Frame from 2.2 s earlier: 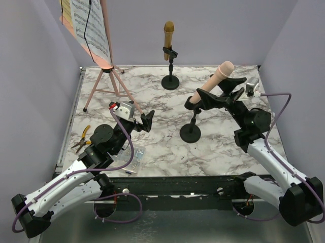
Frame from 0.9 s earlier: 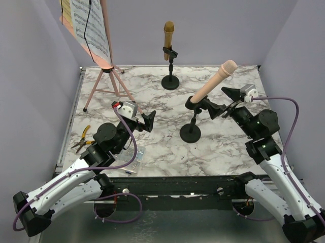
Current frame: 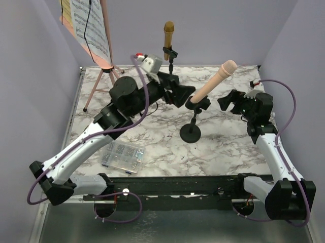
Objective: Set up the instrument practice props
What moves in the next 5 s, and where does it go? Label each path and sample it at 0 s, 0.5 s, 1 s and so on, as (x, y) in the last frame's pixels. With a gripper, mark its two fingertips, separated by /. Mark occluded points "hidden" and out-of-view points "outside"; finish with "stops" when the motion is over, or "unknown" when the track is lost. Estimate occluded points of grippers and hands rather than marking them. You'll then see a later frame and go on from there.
pink toy microphone: (214, 81) (214, 81) (213, 82) (211, 84) (209, 87) (209, 88) (210, 89) (208, 94) (203, 97) stops
robot's left gripper: (179, 77)/(195, 88) (209, 74)/(222, 84) (214, 75)/(221, 82) (214, 79)/(218, 85) (212, 83)/(214, 91) (213, 85)/(214, 93) (214, 84)/(215, 92) (211, 90)/(212, 97) (206, 94)/(208, 101) (205, 92)/(207, 99) (196, 87)/(204, 102)
robot's right gripper: (219, 99)/(234, 101) (218, 103)/(231, 105) (211, 115)/(223, 110) (208, 113)/(217, 102) (205, 119)/(208, 100) (204, 114)/(205, 99) (201, 112)/(202, 99) (202, 109)/(202, 104) (202, 109)/(203, 102) (205, 103)/(213, 91) (213, 93)/(220, 101)

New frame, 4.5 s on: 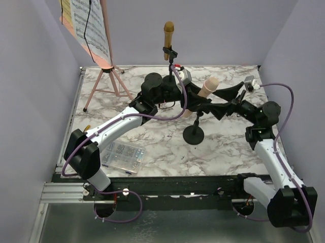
pink toy microphone: (201, 97) (202, 97) (203, 96) (202, 96) (201, 97) (201, 98) (202, 99) (201, 99) (193, 85) (188, 70) (189, 57)
black microphone stand with clip: (196, 124) (196, 124) (196, 123) (196, 124) (196, 124) (196, 124) (196, 125) (196, 125) (204, 110) (203, 96) (196, 85)
robot's left gripper: (205, 92)/(207, 99) (195, 87)/(203, 102) (166, 90)/(180, 104) (156, 88)/(172, 98) stops
robot's right gripper: (206, 103)/(214, 91) (213, 93)/(220, 101) (208, 97)/(211, 108) (205, 100)/(207, 108) (205, 103)/(206, 108) (206, 104)/(206, 109) (206, 104)/(207, 109) (205, 104)/(206, 109) (204, 94)/(205, 100) (203, 73)/(202, 77) (202, 62)/(200, 66)

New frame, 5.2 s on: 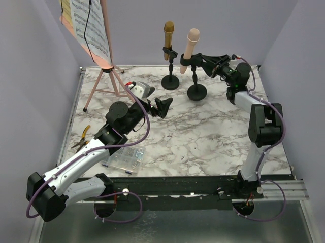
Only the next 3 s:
pink toy microphone: (190, 50) (190, 46) (194, 43) (199, 44) (202, 44) stops
black microphone stand with clip: (195, 79) (193, 74) (195, 72) (197, 72) stops
robot's left gripper: (155, 88)/(172, 98) (155, 88)/(172, 98) (155, 89)/(172, 98) (155, 89)/(172, 98) (155, 89)/(172, 98) (147, 86)/(166, 95) (95, 85)/(117, 90)
robot's right gripper: (201, 57)/(199, 61) (200, 53)/(198, 57) (203, 51)/(201, 56) (206, 53)/(203, 58) (217, 56)/(213, 69) (224, 87)/(237, 94) (247, 96)/(266, 97)

